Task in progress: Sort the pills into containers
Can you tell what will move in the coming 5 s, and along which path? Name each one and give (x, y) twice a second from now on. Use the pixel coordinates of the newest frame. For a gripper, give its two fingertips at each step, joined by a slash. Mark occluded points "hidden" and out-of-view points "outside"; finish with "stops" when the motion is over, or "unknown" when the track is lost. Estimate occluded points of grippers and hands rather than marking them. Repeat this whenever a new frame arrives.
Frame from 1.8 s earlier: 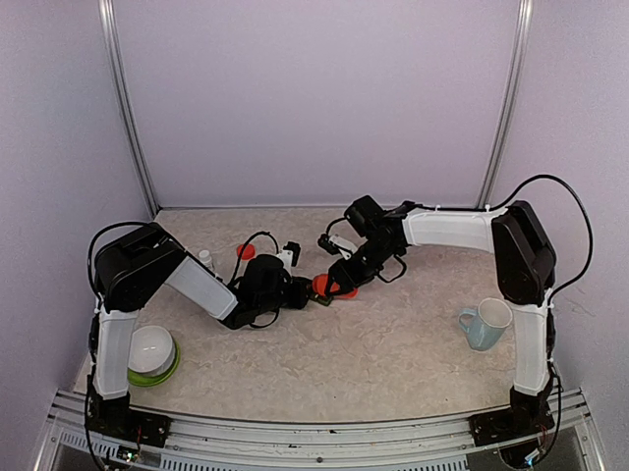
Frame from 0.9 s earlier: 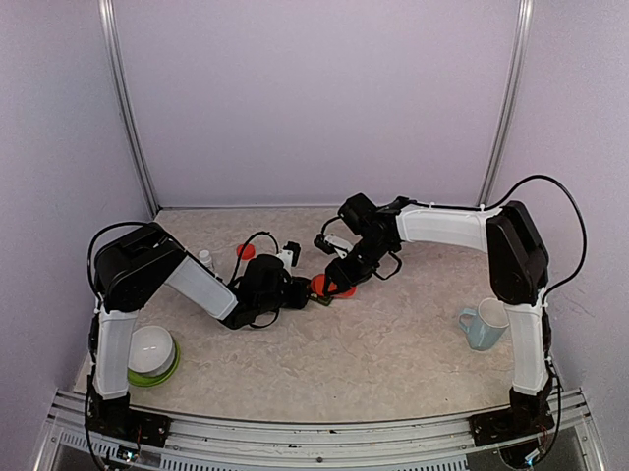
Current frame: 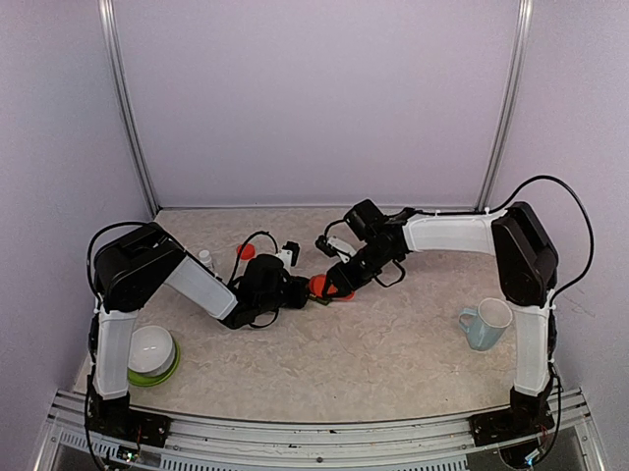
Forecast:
red pill bottle: (331, 287) (329, 288) (329, 289) (330, 291) (334, 292) (339, 292) (341, 282) (342, 277) (342, 277) (343, 274) (352, 269)
robot's left gripper: (302, 282)/(313, 284) (302, 282)/(312, 284) (302, 282)/(312, 284) (302, 282)/(312, 284) (302, 282)/(312, 284) (302, 282)/(312, 284) (298, 275)/(310, 276) (297, 276)/(310, 278) (295, 279)/(310, 281) (288, 270)/(309, 272) (285, 251)/(315, 252)
robot's right gripper: (325, 296)/(337, 289) (325, 298)/(336, 290) (325, 299)/(336, 290) (327, 300)/(338, 292) (332, 303)/(342, 294) (337, 307)/(345, 298) (337, 286)/(345, 275) (339, 288)/(346, 278) (339, 288)/(346, 278) (339, 284)/(346, 273) (347, 281)/(353, 266)

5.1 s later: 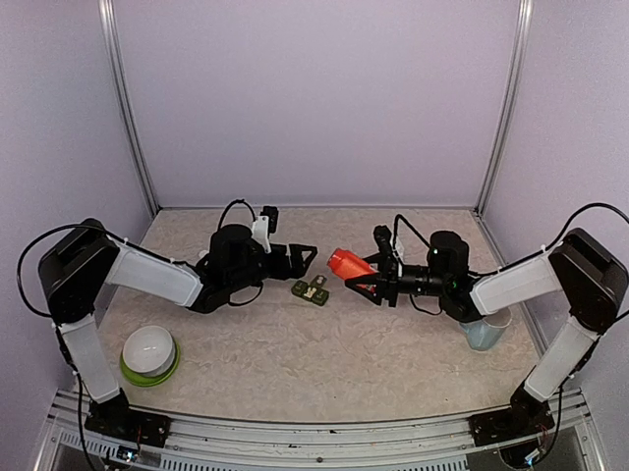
red pill bottle: (353, 269) (368, 257) (380, 245) (389, 235) (391, 233) (390, 235) (387, 238) (382, 242) (377, 245) (373, 247) (370, 248)
red bottle cap: hidden hidden (246, 251) (246, 251) (246, 251) hidden hidden (299, 220) (312, 221) (332, 222) (341, 224)
robot's left gripper: (286, 248)/(315, 250) (301, 236)/(323, 239) (260, 221)/(288, 214) (240, 237)/(271, 230) (232, 246)/(259, 243) (234, 251)/(257, 249) (238, 251)/(255, 250) (266, 236)/(283, 235) (309, 223)/(323, 222) (330, 219)/(340, 215) (346, 226)/(354, 221)
robot's right gripper: (348, 281)/(354, 265) (360, 269)/(369, 252) (371, 256)/(381, 239) (380, 245)/(392, 227) (381, 244)/(393, 226) (379, 246)/(392, 228) (378, 248)/(390, 230) (373, 250)/(385, 232) (364, 258)/(375, 239) (360, 260)/(371, 241) (360, 261)/(370, 241)

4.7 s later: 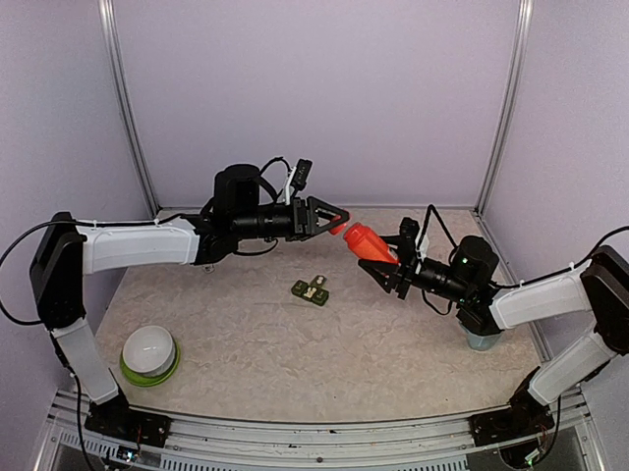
red pill bottle: (371, 248) (369, 248) (366, 248) (365, 248) (365, 247) (365, 247) (365, 245) (363, 241) (353, 249) (347, 252) (350, 247)
red bottle cap: (339, 223) (341, 225) (344, 228) (345, 229) (345, 228) (345, 227) (345, 224) (344, 221) (333, 229) (327, 233) (330, 227)
robot's left gripper: (338, 221)/(347, 217) (348, 229)/(356, 225) (347, 229)/(356, 223) (344, 231)/(355, 224) (345, 233)/(353, 230) (353, 241)/(360, 241) (334, 223)/(344, 221) (332, 227)/(344, 224) stops
robot's right gripper: (360, 261)/(370, 241) (360, 261)/(370, 242) (355, 257)/(368, 238) (353, 259)/(369, 240) (351, 263)/(366, 245) (352, 262)/(365, 243) (355, 259)/(368, 241) (352, 252)/(365, 235) (343, 260)/(355, 242) (335, 269)/(345, 251) (340, 260)/(352, 242)

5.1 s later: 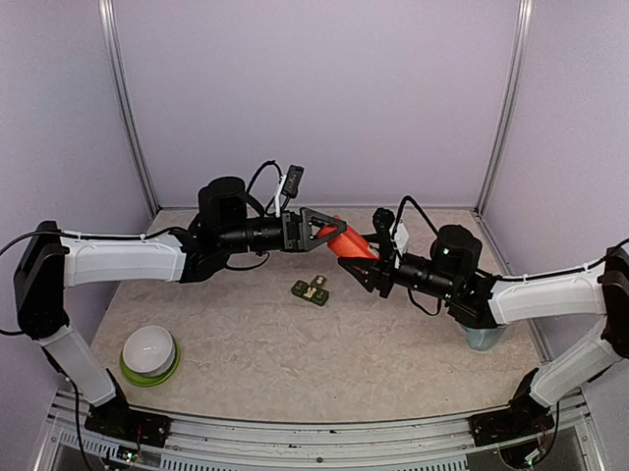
robot's left gripper: (331, 229)/(345, 226) (330, 227)/(342, 227) (334, 224)/(342, 222) (336, 221)/(343, 218) (337, 219)/(343, 219) (334, 214)/(336, 217) (335, 223)/(336, 228) (328, 217)/(329, 227) (322, 221)/(332, 220) (323, 223)/(336, 219) (327, 228)/(339, 225)
robot's right gripper: (341, 259)/(353, 241) (341, 259)/(353, 241) (344, 257)/(357, 239) (346, 255)/(358, 237) (343, 255)/(353, 239) (343, 252)/(345, 241) (347, 258)/(340, 253) (346, 256)/(342, 249) (345, 254)/(351, 241) (344, 256)/(351, 242) (339, 251)/(346, 237)

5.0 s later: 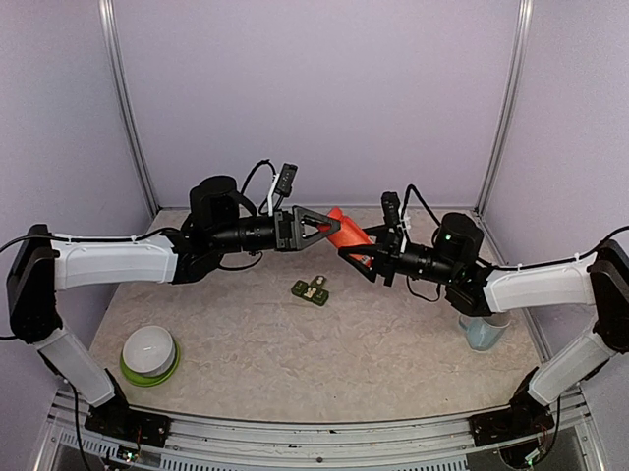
red pill bottle: (349, 238) (340, 245) (330, 252) (341, 240) (329, 251) (329, 251) (339, 239) (328, 251) (322, 258) (334, 254) (337, 254)
red bottle cap: (330, 219) (321, 225) (312, 231) (322, 220) (310, 232) (309, 234) (321, 221) (308, 235) (301, 248) (313, 243) (317, 242)
robot's left gripper: (327, 228)/(339, 225) (327, 227)/(339, 224) (325, 223)/(337, 220) (324, 222)/(337, 220) (322, 222)/(336, 220) (323, 223)/(336, 221) (322, 223)/(336, 221) (317, 224)/(333, 221) (312, 217)/(327, 214) (306, 231)/(321, 226) (312, 238)/(324, 234)
robot's right gripper: (340, 250)/(348, 236) (319, 267)/(326, 251) (321, 263)/(329, 247) (333, 249)/(343, 234) (319, 266)/(327, 249) (325, 262)/(334, 245) (332, 250)/(344, 234) (319, 261)/(328, 244) (314, 277)/(322, 258) (327, 270)/(336, 249) (330, 269)/(340, 248)

